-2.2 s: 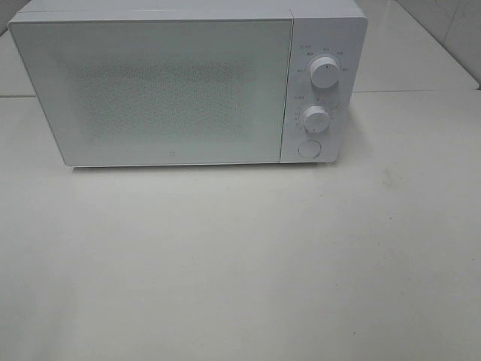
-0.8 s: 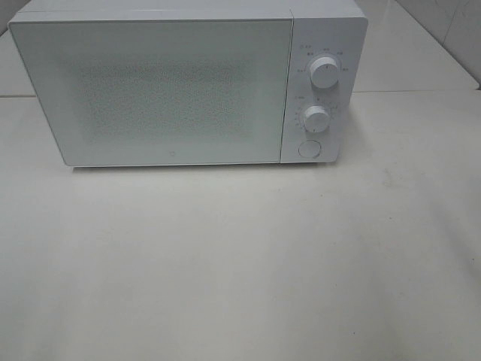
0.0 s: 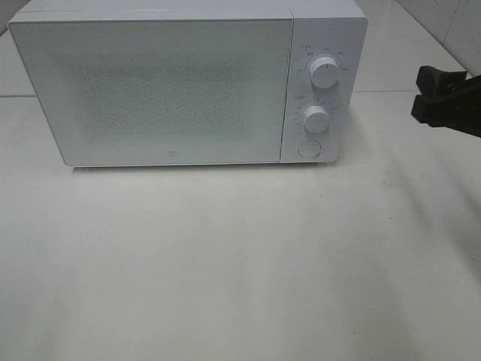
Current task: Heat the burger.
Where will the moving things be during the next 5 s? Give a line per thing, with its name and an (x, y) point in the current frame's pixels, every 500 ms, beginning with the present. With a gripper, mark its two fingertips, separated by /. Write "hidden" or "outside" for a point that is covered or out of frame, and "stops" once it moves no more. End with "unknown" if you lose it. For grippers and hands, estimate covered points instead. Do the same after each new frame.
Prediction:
right gripper: (422, 71)/(427, 68) (359, 120)/(365, 118) (321, 142)/(326, 141) (315, 151)/(319, 152) (322, 173)/(324, 177) (307, 161)/(308, 166) (305, 153)/(306, 157) (309, 152)/(310, 156) (310, 149)/(310, 154) (309, 146)/(309, 151) (308, 146)/(308, 150)

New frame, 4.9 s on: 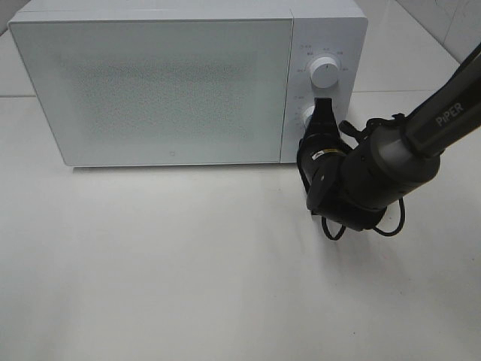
white microwave door: (161, 93) (161, 93) (128, 133) (84, 169) (52, 182) (47, 184) stops
right gripper: (308, 146)/(308, 150) (307, 146)/(307, 150) (306, 146)/(306, 150) (306, 146)/(306, 150) (307, 146)/(307, 150) (298, 160)/(299, 165) (294, 163)/(297, 177) (292, 161)/(298, 188) (290, 160)/(299, 199) (278, 146)/(294, 208) (261, 120)/(276, 187)

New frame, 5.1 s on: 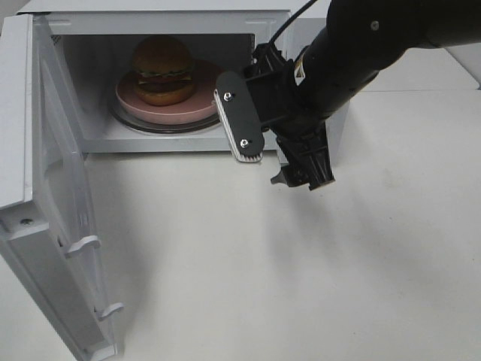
pink plate: (174, 92) (174, 92) (174, 92) (174, 92) (174, 92) (174, 92) (180, 94) (184, 97) (190, 105) (199, 117) (208, 129)
burger: (163, 71) (163, 71) (163, 71) (163, 71) (163, 71) (163, 71) (167, 73) (171, 76) (175, 84) (182, 96) (188, 108)
right gripper: (257, 114)/(272, 181) (223, 95)/(235, 158) (207, 91)/(216, 152) (193, 89)/(201, 146) (186, 89)/(193, 146) (179, 90)/(184, 147) (179, 106)/(182, 134) (182, 119)/(183, 128) (195, 127)/(196, 137) (214, 139)/(216, 149) (234, 151)/(236, 161)

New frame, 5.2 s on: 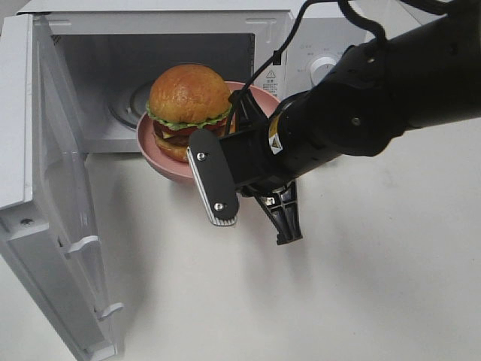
pink plate: (211, 133) (258, 153) (300, 171) (350, 179) (419, 180) (469, 171) (478, 164) hidden hidden hidden (478, 310)
burger: (191, 113) (234, 130) (276, 143) (329, 145) (398, 142) (447, 137) hidden hidden hidden hidden hidden
right gripper: (242, 156)/(244, 165) (293, 176)/(295, 187) (345, 195)/(348, 207) (405, 204)/(408, 216) (446, 209)/(449, 221) outside outside outside (471, 243)/(474, 253) (459, 254)/(461, 264) (455, 259)/(452, 280)

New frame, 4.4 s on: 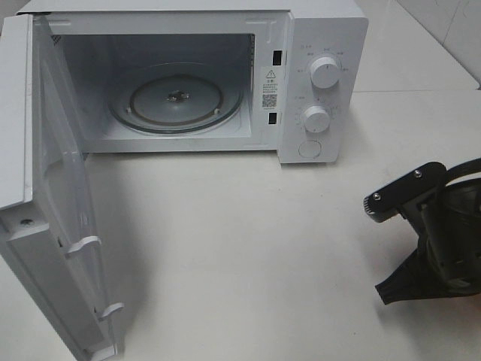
pink plate: hidden (478, 310) (476, 305) (472, 282) (470, 267) stops
right gripper: (460, 252)/(463, 262) (453, 263)/(455, 274) (464, 242)/(440, 300) (472, 226)/(435, 299) (479, 252)/(461, 284) outside outside outside outside outside outside

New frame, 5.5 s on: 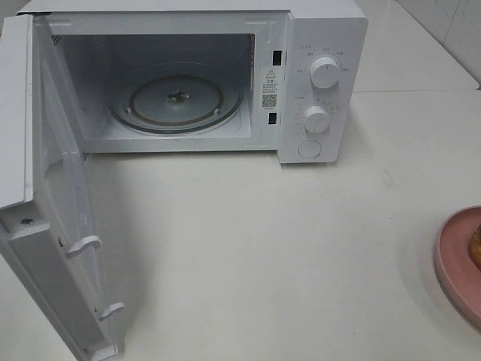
white microwave door: (47, 184) (47, 184) (47, 184) (47, 184) (63, 177) (111, 154) (147, 129) (159, 101) (160, 96) stops
left gripper: outside outside outside outside outside (95, 135)/(98, 140) (113, 112)/(117, 117) (174, 83)/(179, 87) (218, 71)/(223, 74) (254, 66)/(259, 69) (254, 86)/(259, 89)

